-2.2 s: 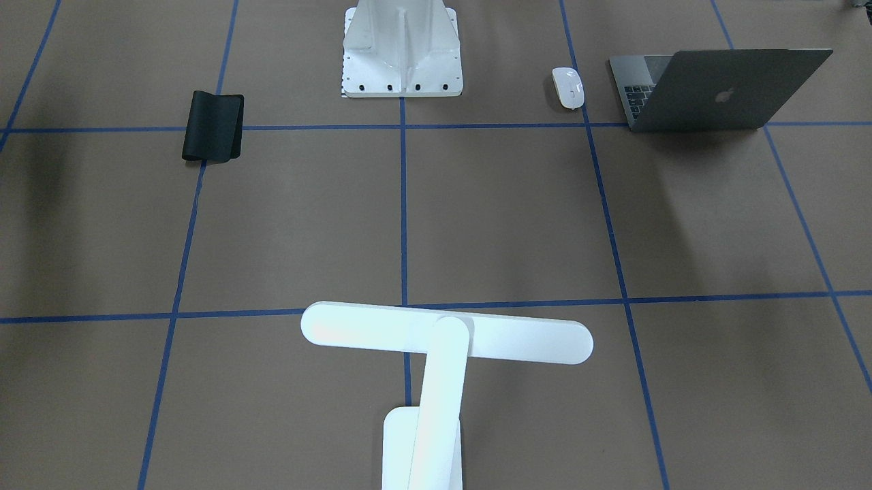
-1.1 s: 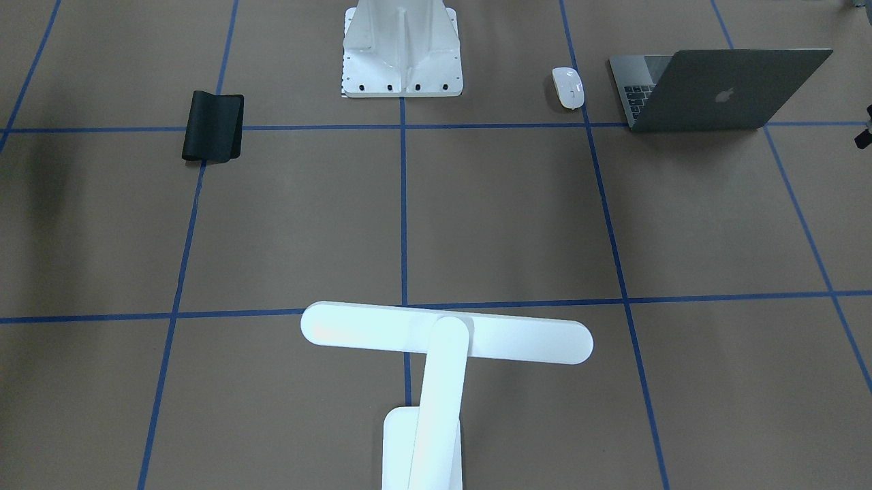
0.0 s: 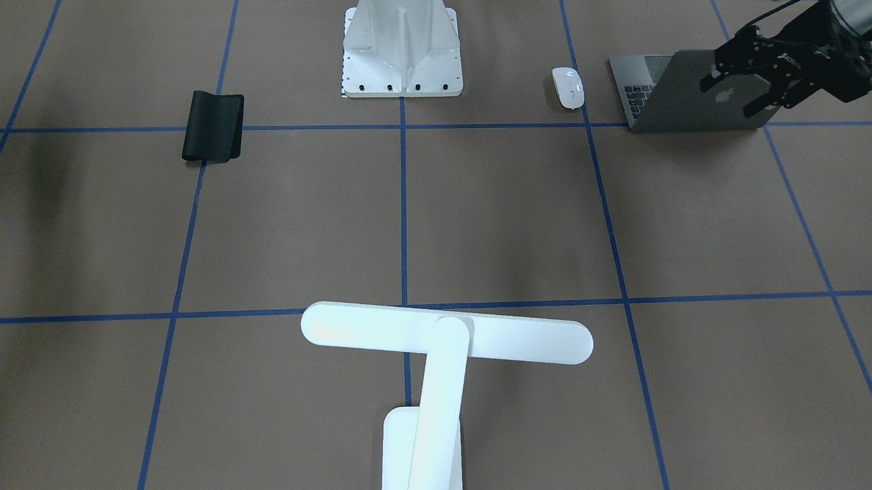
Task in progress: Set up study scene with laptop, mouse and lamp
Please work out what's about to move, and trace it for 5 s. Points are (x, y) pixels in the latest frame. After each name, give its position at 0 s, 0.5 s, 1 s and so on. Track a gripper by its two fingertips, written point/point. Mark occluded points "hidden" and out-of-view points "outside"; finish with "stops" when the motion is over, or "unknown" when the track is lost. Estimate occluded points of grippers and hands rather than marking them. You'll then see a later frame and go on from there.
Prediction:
robot's left gripper: (734, 110)/(694, 84) (688, 111)/(652, 77) (688, 99)/(655, 64) (691, 92)/(661, 53) (688, 88)/(660, 48) (686, 82)/(659, 42) (682, 78)/(657, 38) (685, 77)/(663, 36) (687, 77)/(666, 37) (690, 78)/(673, 37) (698, 84)/(684, 45)

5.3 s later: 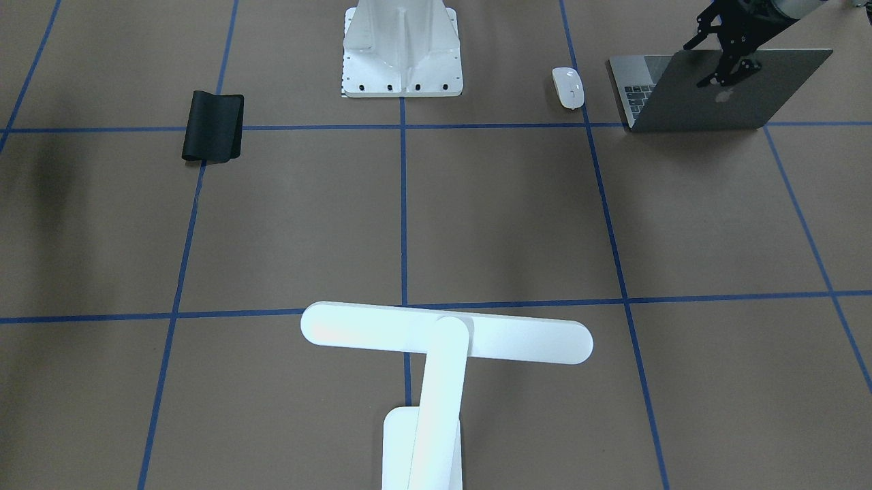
grey laptop: (711, 90) (711, 90) (711, 90) (711, 90) (711, 89) (707, 86) (704, 83) (704, 87) (709, 93) (716, 108) (716, 140)
robot's left gripper: (701, 84)/(688, 49) (708, 79)/(698, 53) (712, 79)/(703, 57) (712, 80)/(705, 60) (710, 77)/(706, 65) (712, 72)/(711, 70) (717, 70)/(716, 68) (720, 71)/(719, 68) (715, 68)/(714, 66) (731, 80)/(729, 78) (728, 110)/(727, 108)

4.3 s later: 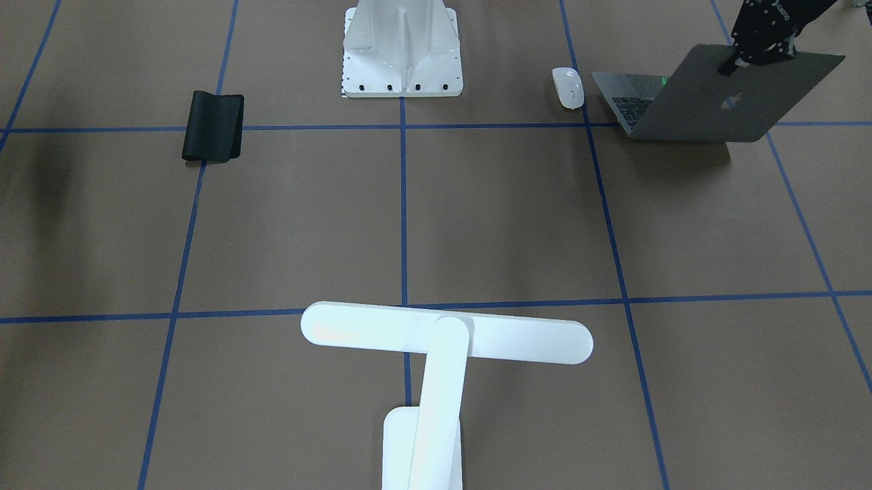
grey laptop: (713, 98) (723, 129) (696, 161) (667, 193) (639, 220) (616, 230) (594, 240) (576, 250) (572, 258) (569, 266) (563, 271)
robot's left gripper: (724, 74)/(723, 71) (733, 100)/(732, 98) (711, 139)/(709, 136) (673, 178)/(672, 175) (622, 196)/(620, 194) (562, 214)/(561, 211) (546, 216)/(545, 213) (541, 229)/(541, 227) (530, 239)/(529, 236) (532, 246)/(532, 243) (533, 260)/(532, 257)

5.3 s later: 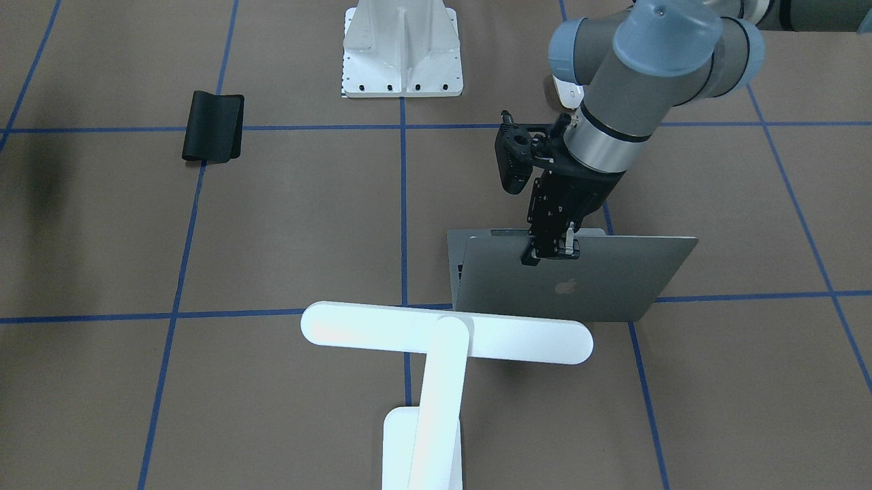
grey laptop: (560, 274) (559, 273) (556, 272) (547, 272) (540, 272) stops
robot's left gripper: (529, 262)/(528, 259) (525, 261)/(525, 258) (526, 264)/(525, 256) (526, 267)/(523, 253) (557, 265)/(546, 236) (699, 248)/(658, 205) (794, 205)/(743, 176) (803, 178)/(753, 168) (763, 171)/(718, 166) (725, 153)/(684, 149) (690, 121)/(650, 120)
robot's right gripper: outside outside outside outside outside outside (57, 122)/(1, 135) (169, 109)/(121, 119) (186, 106)/(141, 114) (192, 105)/(148, 113) (196, 105)/(154, 114)

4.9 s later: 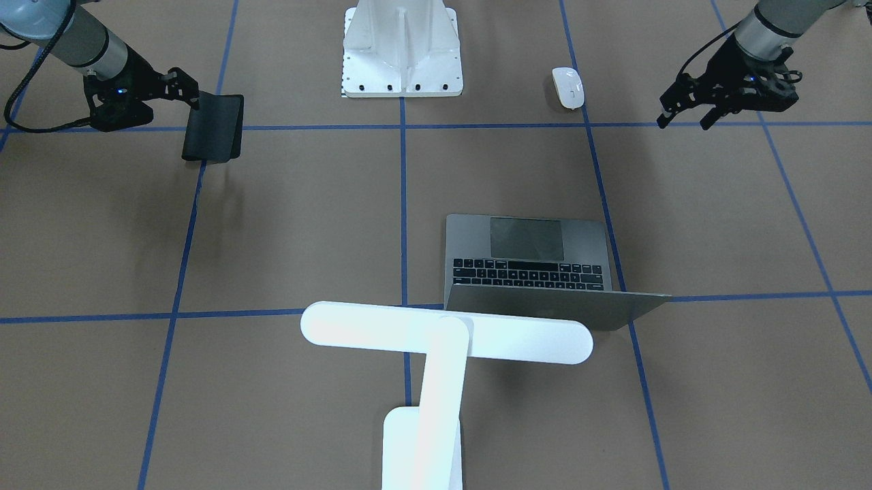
black mouse pad: (214, 127) (214, 127) (214, 127) (214, 127) (214, 127) (215, 126) (217, 125) (217, 129) (215, 134) (215, 140) (240, 167)
robot's left gripper: (701, 127)/(661, 125) (661, 112)/(621, 112) (640, 103)/(601, 102) (631, 98)/(592, 97) stops
robot's right gripper: (194, 105)/(152, 113) (203, 107)/(162, 116) (208, 114)/(169, 123) (210, 124)/(172, 132) (206, 127)/(174, 134) (203, 129)/(179, 134) (203, 130)/(184, 134) (196, 132)/(191, 133) (192, 135)/(191, 135) (196, 141)/(195, 141) (222, 158)/(221, 158)

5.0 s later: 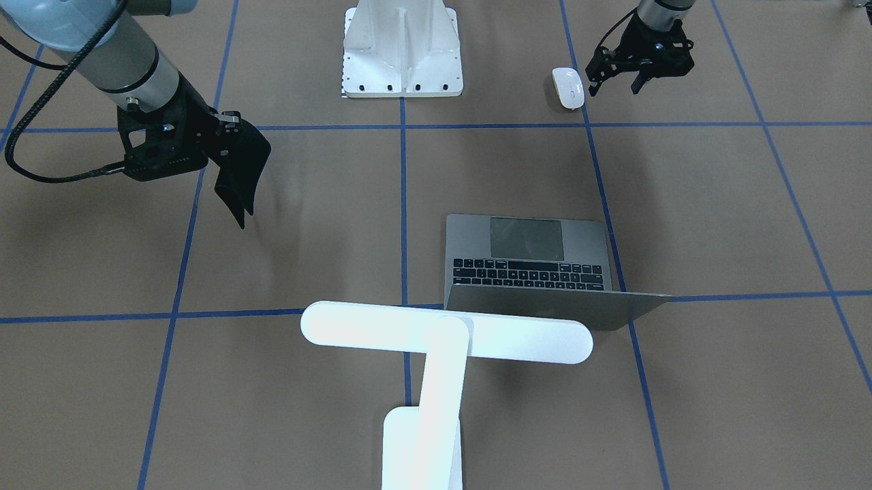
black mouse pad: (241, 167) (265, 199) (288, 231) (299, 246) (301, 251) (307, 267) (313, 283) (317, 295) stops
robot's left gripper: (632, 91)/(593, 93) (620, 85)/(580, 86) (600, 81)/(561, 81) (589, 80)/(550, 80) (590, 83)/(552, 82) (591, 87)/(553, 86) (588, 89)/(553, 88) (583, 87)/(551, 86) stops
robot's right gripper: (223, 159)/(222, 159) (259, 203)/(258, 204) (282, 236)/(281, 237) (289, 239)/(287, 240) (294, 240)/(285, 242) (314, 232)/(260, 244) (320, 228)/(251, 244) stops

